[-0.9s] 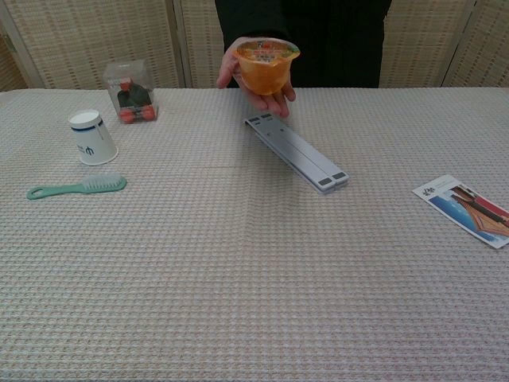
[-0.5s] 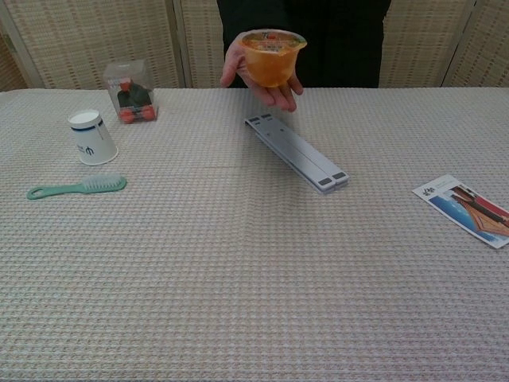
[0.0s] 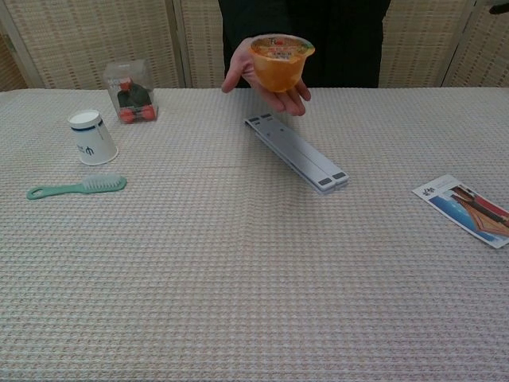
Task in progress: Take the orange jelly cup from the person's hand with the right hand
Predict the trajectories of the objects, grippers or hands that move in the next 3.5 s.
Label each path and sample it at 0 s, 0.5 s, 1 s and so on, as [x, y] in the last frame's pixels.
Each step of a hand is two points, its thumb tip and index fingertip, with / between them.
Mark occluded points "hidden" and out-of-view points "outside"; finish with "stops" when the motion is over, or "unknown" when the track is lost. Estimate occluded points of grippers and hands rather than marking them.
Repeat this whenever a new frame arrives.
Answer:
orange jelly cup: [281, 62] [280, 65] [279, 66] [301, 55] [363, 79] [396, 120] [383, 151] [383, 151]
human hand on the left: [225, 91]/[282, 110] [220, 94]/[281, 114] [219, 95]/[283, 116] [220, 92]/[288, 111] [216, 92]/[283, 111] [212, 93]/[277, 112] [209, 92]/[274, 111] [207, 90]/[270, 108]
right robot hand: [491, 10]/[481, 0] [354, 74]/[314, 0] [285, 98]/[248, 27] [287, 78]/[266, 41] [348, 98]/[329, 72] [385, 135]/[364, 107] [390, 152]/[365, 112] [412, 138]/[385, 87]

